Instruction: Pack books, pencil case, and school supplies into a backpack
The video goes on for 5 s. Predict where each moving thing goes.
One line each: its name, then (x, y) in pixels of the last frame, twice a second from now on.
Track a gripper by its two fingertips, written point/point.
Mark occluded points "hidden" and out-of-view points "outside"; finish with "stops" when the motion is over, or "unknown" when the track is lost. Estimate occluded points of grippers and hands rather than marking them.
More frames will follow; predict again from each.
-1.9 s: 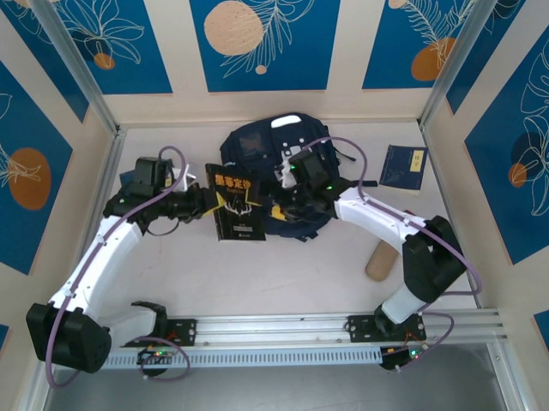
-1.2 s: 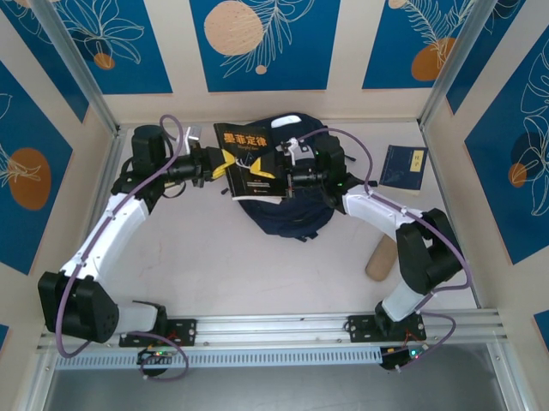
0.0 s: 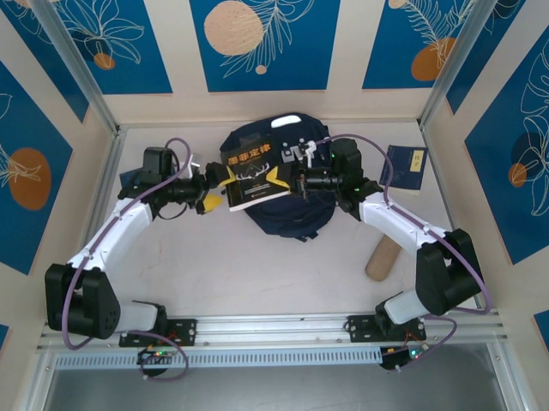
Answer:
black book with orange title: (255, 176) (255, 181) (262, 172) (263, 167) (277, 171) (318, 180) (339, 190) (359, 199) (367, 201) (352, 193) (327, 182)
left gripper: (235, 179)/(222, 199) (235, 166)/(227, 184) (238, 158)/(235, 166) (242, 153)/(240, 161) (247, 157)/(242, 169) (263, 164)/(250, 181) (286, 177)/(272, 193) (308, 190)/(294, 204) (311, 194)/(304, 202) (306, 183)/(301, 189) (301, 170)/(296, 176)
right gripper: (267, 177)/(271, 182) (269, 181)/(274, 190) (277, 171)/(285, 196) (275, 176)/(279, 194) (286, 180)/(291, 191) (324, 188)/(329, 197) (341, 197)/(345, 205) (357, 206)/(362, 213) (365, 209)/(369, 215) (351, 200)/(355, 206) (325, 188)/(329, 194)

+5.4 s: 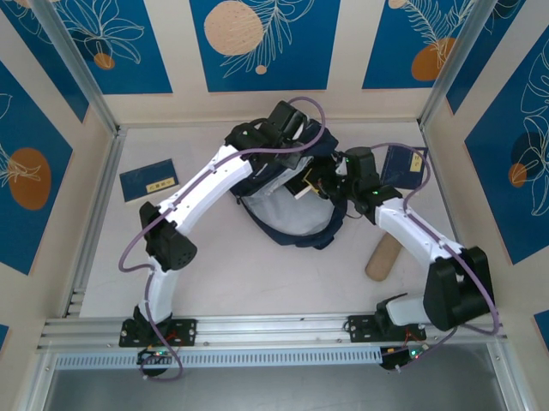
black book with orange title: (306, 173) (289, 169) (284, 178) hidden hidden hidden hidden hidden hidden hidden hidden
blue book with yellow label: (149, 180) (149, 180) (149, 180) (149, 180) (149, 180) (149, 180) (152, 184) (170, 203) (197, 234) (202, 241) (202, 241)
navy backpack: (287, 181) (285, 179) (281, 179) (275, 179) stops
left gripper: (297, 160)/(292, 165) (292, 155)/(287, 160) (287, 155)/(282, 159) (263, 160)/(257, 165) (195, 171)/(180, 177) (166, 176)/(147, 184) (163, 179)/(144, 189) (177, 201)/(161, 212) (203, 235)/(186, 247) (206, 216)/(180, 227) (200, 210)/(171, 219)
right gripper: (305, 178)/(309, 184) (294, 174)/(298, 180) (302, 176)/(313, 195) (322, 199)/(334, 215) (308, 199)/(323, 215) (300, 199)/(316, 215) (296, 199)/(312, 215) (295, 199)/(311, 215) (294, 210)/(310, 226) (283, 224)/(303, 239) (280, 229)/(301, 243)

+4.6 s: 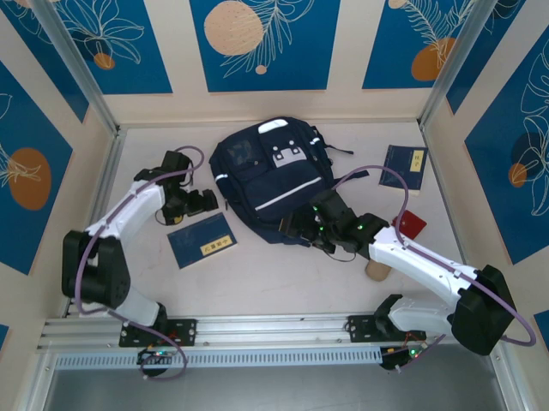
blue book with yellow label: (202, 241) (202, 241) (203, 241) (220, 249) (230, 253) (235, 256) (238, 258) (238, 258) (244, 251) (237, 249) (232, 192)
left gripper: (205, 210)/(177, 220) (198, 211)/(170, 219) (200, 222)/(170, 231) (217, 244)/(193, 253) (225, 255)/(205, 264) (227, 258)/(210, 266) (228, 261)/(214, 268) (227, 262)/(216, 268) (238, 251)/(229, 261) (230, 255)/(226, 259) (227, 199)/(223, 205)
right gripper: (280, 227)/(301, 241) (280, 229)/(301, 243) (276, 233)/(298, 245) (273, 240)/(298, 250) (266, 247)/(289, 255) (257, 254)/(275, 260) (252, 258)/(267, 263) (255, 259)/(269, 263) (256, 259)/(270, 263) (255, 259)/(274, 263) (265, 206)/(282, 226)

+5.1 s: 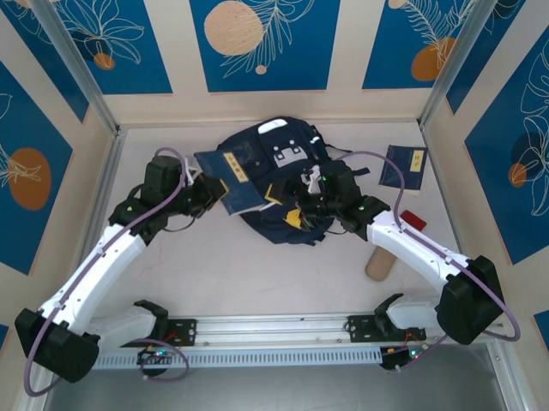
blue book with yellow label: (232, 181) (243, 157) (244, 155) (264, 166) (315, 173) (349, 197) (354, 204) (348, 202) (340, 200) (333, 198) (318, 190)
left gripper: (226, 188)/(223, 194) (244, 164)/(240, 172) (246, 162)/(242, 170) (245, 175)/(233, 193) (271, 197)/(260, 209) (313, 203)/(298, 214) (317, 201)/(303, 213) (310, 203)/(303, 210) (304, 190)/(299, 196) (298, 174)/(292, 179) (293, 165)/(288, 170)
right gripper: (267, 195)/(284, 219) (261, 169)/(267, 201) (262, 168)/(265, 187) (277, 175)/(281, 185) (324, 184)/(328, 190) (356, 204)/(360, 210) (361, 209)/(365, 215) (356, 208)/(360, 214) (350, 207)/(354, 213) (344, 207)/(348, 213) (326, 199)/(330, 206)

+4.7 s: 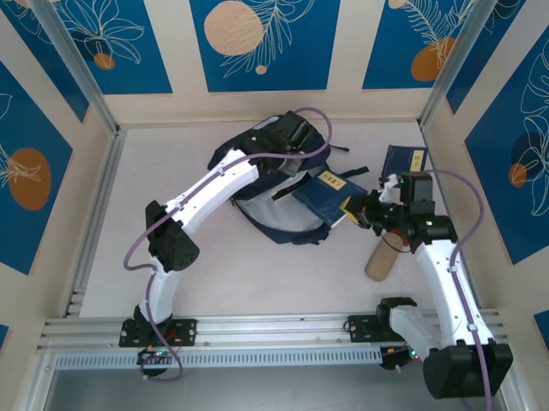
blue book with yellow label: (329, 197) (311, 186) (292, 175) (270, 178) hidden hidden hidden hidden hidden hidden hidden
navy book with yellow label: (403, 169) (403, 169) (403, 169) (403, 169) (403, 169) (403, 169) (401, 168) (398, 167) (394, 166) (367, 188) (334, 217)
navy backpack: (274, 180) (278, 182) (281, 183) (262, 183) (234, 185) (220, 186) stops
left gripper: (295, 167)/(290, 172) (291, 164)/(286, 169) (287, 160)/(282, 165) (268, 168)/(263, 173) (247, 190)/(236, 197) (235, 202)/(218, 210) (234, 202)/(215, 210) (235, 202)/(215, 211) (236, 203)/(216, 211) (244, 204)/(223, 213) (255, 206)/(232, 214)
right gripper: (341, 206)/(346, 212) (315, 194)/(320, 201) (289, 181)/(293, 190) (298, 192)/(311, 207) (330, 183)/(346, 198) (373, 168)/(387, 181) (391, 165)/(400, 178) (391, 166)/(398, 179) (392, 166)/(396, 180) (368, 190)/(370, 202) (337, 219)/(339, 230)

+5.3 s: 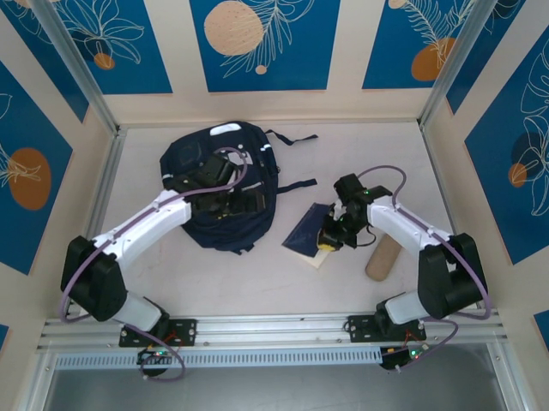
navy book with yellow label: (314, 235) (314, 240) (314, 240) (315, 240) (317, 240) (318, 241) (323, 237) (325, 233) (318, 228) (303, 215) (270, 178)
left gripper: (261, 206)/(237, 215) (288, 218)/(257, 223) (310, 229)/(287, 235) (309, 233)/(288, 238) (309, 236)/(290, 241) (308, 240)/(292, 244) (319, 235)/(305, 238) (327, 229)/(315, 233) (317, 225)/(309, 229) (302, 214)/(297, 219) (271, 182)/(267, 188)
right gripper: (319, 237)/(320, 247) (322, 239)/(341, 248) (325, 241)/(341, 250) (327, 239)/(341, 249) (329, 238)/(342, 248) (330, 237)/(342, 247) (329, 238)/(339, 247) (328, 237)/(338, 247) (328, 230)/(340, 243) (325, 219)/(339, 236) (317, 197)/(326, 220)

